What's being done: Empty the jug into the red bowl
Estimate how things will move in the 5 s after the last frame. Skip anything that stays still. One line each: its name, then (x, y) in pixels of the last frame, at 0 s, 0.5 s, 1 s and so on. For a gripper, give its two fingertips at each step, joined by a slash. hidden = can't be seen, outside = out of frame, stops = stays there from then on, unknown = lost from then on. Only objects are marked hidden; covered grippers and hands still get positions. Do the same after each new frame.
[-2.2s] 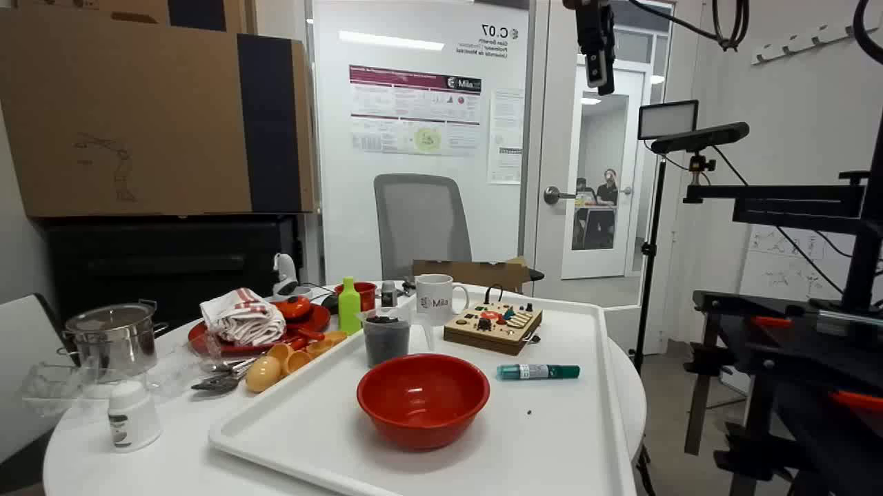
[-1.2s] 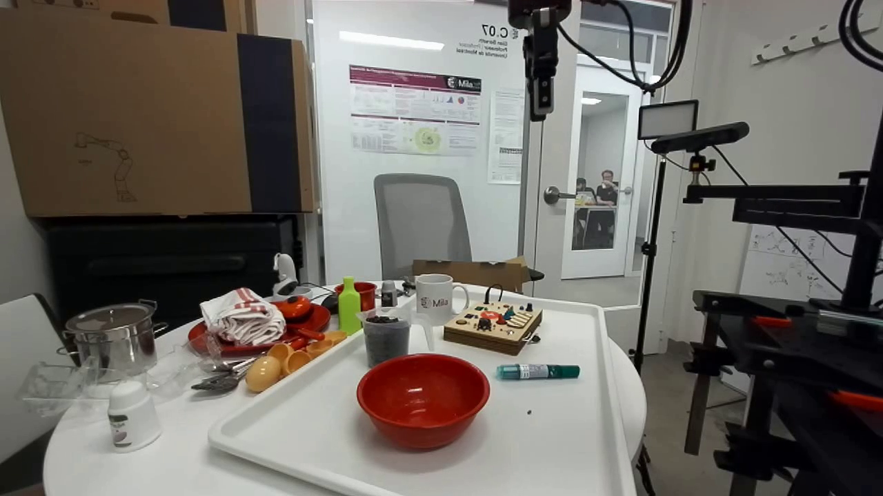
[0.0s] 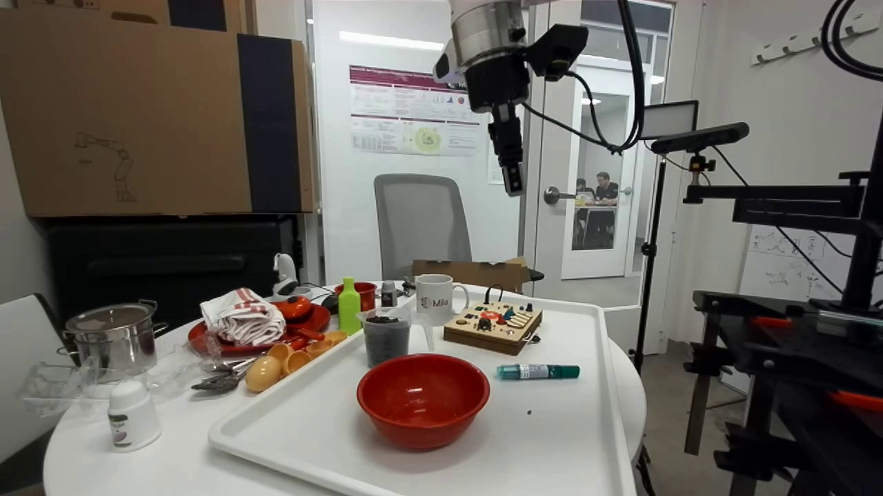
gripper: (512, 192)/(516, 197) (479, 241)/(479, 254) (472, 257)/(470, 272) (461, 264)/(459, 280) (426, 291)/(424, 311) (418, 289)/(412, 307) (419, 306)/(415, 325) (418, 308)/(414, 327) (418, 317)/(415, 331) stops

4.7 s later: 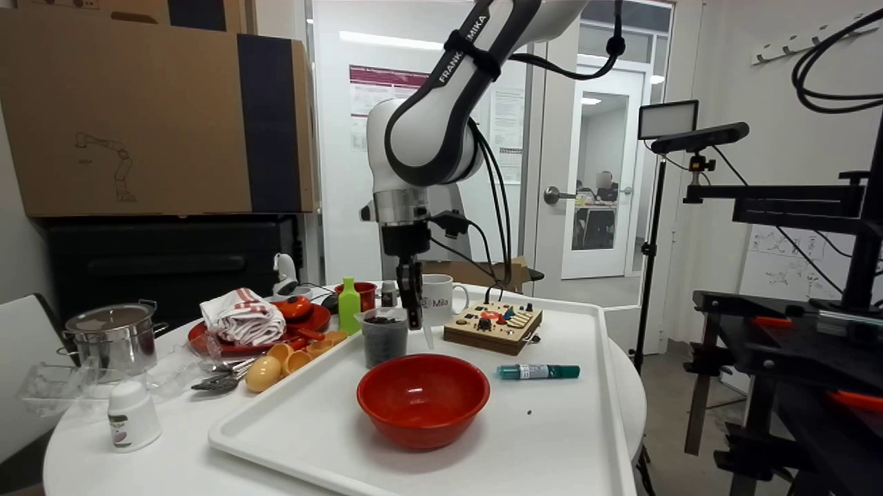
clear plastic measuring jug: (388, 339) (375, 334) (380, 310) (386, 285) (389, 272) (393, 270) (408, 248) (423, 244) (436, 254) (447, 267) (459, 279)
dark beans: (385, 342) (371, 338) (376, 315) (383, 290) (386, 278) (391, 276) (406, 253) (422, 248) (434, 258) (446, 271) (458, 283)
gripper: (418, 323)/(416, 329) (406, 320)/(405, 325) (386, 280)/(387, 284) (411, 256)/(416, 260) (416, 250)/(422, 253) (417, 250)/(424, 254) (428, 224)/(438, 230) (435, 212)/(448, 219) (443, 212)/(456, 218) (444, 229)/(459, 234) (460, 247)/(478, 252)

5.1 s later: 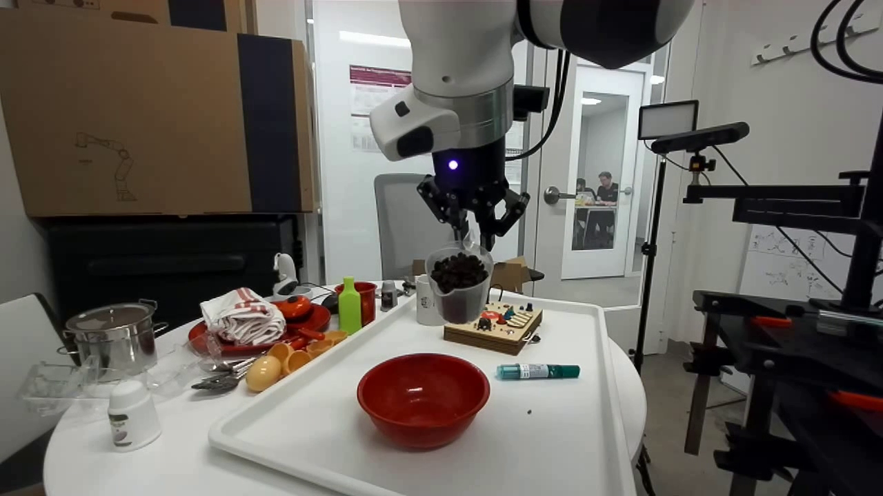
clear plastic measuring jug: (461, 281) (466, 266) (464, 263) (455, 280) (454, 285) (453, 289) (450, 291) (447, 293) stops
dark beans: (459, 285) (466, 270) (463, 266) (455, 283) (454, 289) (453, 293) (450, 296) (447, 299) stops
gripper: (462, 245)/(480, 250) (464, 229)/(483, 233) (458, 224)/(478, 228) (453, 245)/(471, 249) (450, 249)/(468, 253) (453, 260)/(471, 263) (450, 268)/(468, 271) (442, 255)/(460, 258) stops

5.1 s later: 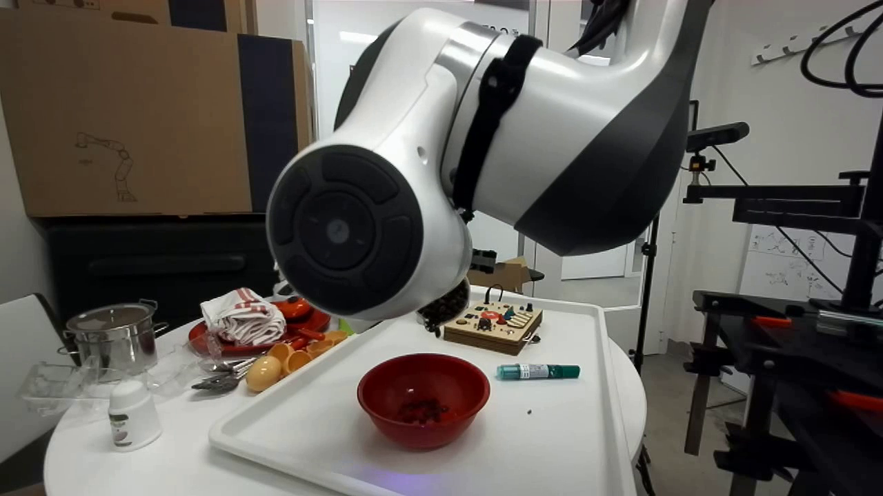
dark beans: (441, 300) (423, 405) (423, 411) (425, 411) (425, 411) (425, 411) (425, 411) (425, 411) hidden hidden hidden
gripper: (435, 253)/(453, 256) (433, 252)/(452, 255) (439, 263)/(458, 266) (438, 271)/(457, 275) (429, 278)/(448, 283) (421, 274)/(438, 279) (417, 274)/(435, 279) (420, 278)/(439, 282) (440, 280)/(459, 284) (447, 272)/(466, 277) (443, 258)/(463, 263)

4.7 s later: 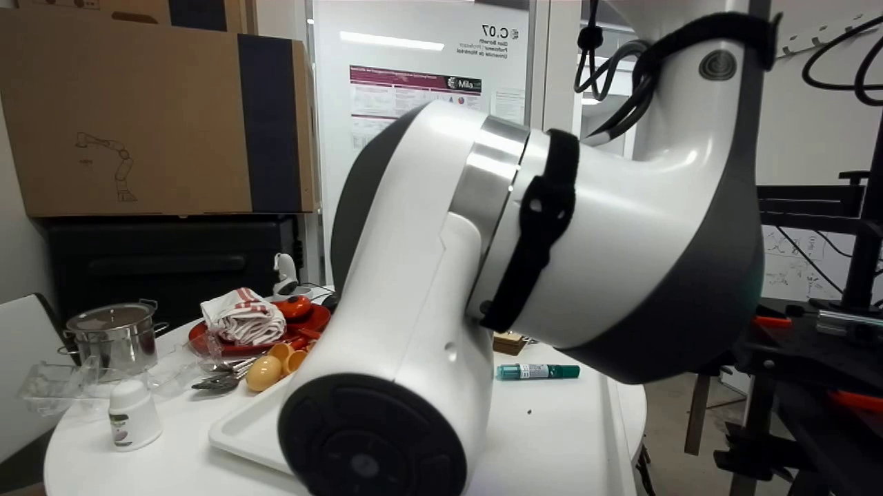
gripper: (446, 267)/(465, 271) (439, 254)/(459, 259) (436, 248)/(456, 253) (429, 238)/(449, 243) (429, 236)/(448, 241) (431, 236)/(450, 240) (433, 236)/(452, 241) (432, 235)/(452, 240) (432, 229)/(452, 234) (432, 229)/(452, 235) (435, 222)/(455, 228)

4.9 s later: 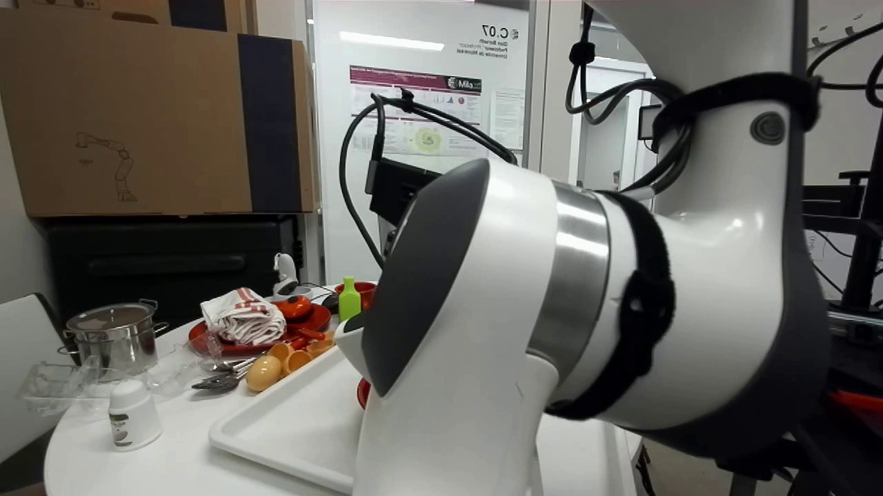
gripper: (435, 222)/(454, 228) (437, 219)/(457, 225) (437, 214)/(457, 220) (437, 208)/(457, 214) (441, 204)/(461, 211) (445, 199)/(465, 206) (445, 193)/(465, 200) (445, 185)/(465, 192) (445, 179)/(465, 186) (441, 168)/(461, 176) (433, 160)/(453, 168)

